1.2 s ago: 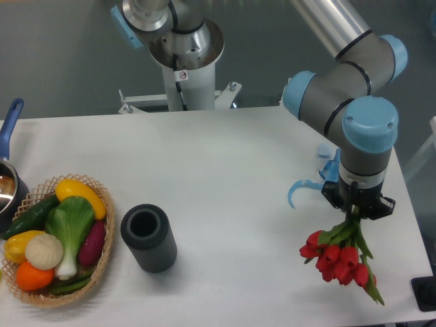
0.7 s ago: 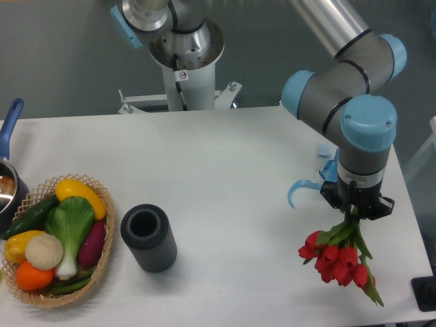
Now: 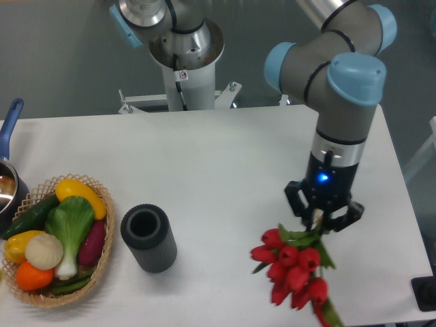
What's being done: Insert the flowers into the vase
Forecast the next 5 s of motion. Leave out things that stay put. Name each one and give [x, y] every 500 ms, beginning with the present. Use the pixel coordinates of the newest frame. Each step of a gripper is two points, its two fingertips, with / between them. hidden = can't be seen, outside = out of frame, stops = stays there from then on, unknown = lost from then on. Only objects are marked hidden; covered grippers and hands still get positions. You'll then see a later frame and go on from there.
red tulip bouquet: [295, 270] [195, 259] [131, 229] [107, 193] [102, 171] [105, 164] [115, 177] [123, 189] [127, 199] [118, 202] [118, 197]
gripper: [314, 234]/[314, 234] [211, 257]/[211, 257] [147, 244]/[147, 244] [128, 215]/[128, 215] [118, 190]/[118, 190] [120, 190]/[120, 189] [135, 200]/[134, 198] [144, 218]/[141, 213] [156, 227]/[140, 203] [172, 226]/[149, 192] [211, 207]/[182, 177]

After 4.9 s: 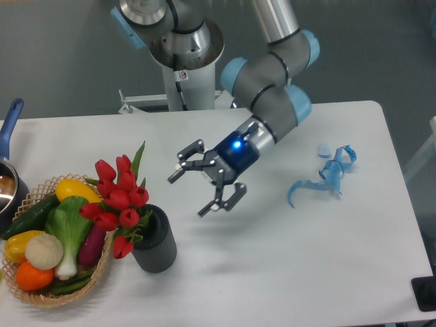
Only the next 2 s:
red tulip bouquet: [119, 203] [113, 175] [106, 147] [107, 136] [107, 137]
dark grey ribbed vase: [149, 238] [143, 214] [137, 189] [138, 179] [139, 180]
gripper: [199, 215]/[171, 184] [268, 192]/[232, 169] [345, 188]/[304, 171] [373, 199]/[331, 185] [367, 193]/[328, 183]

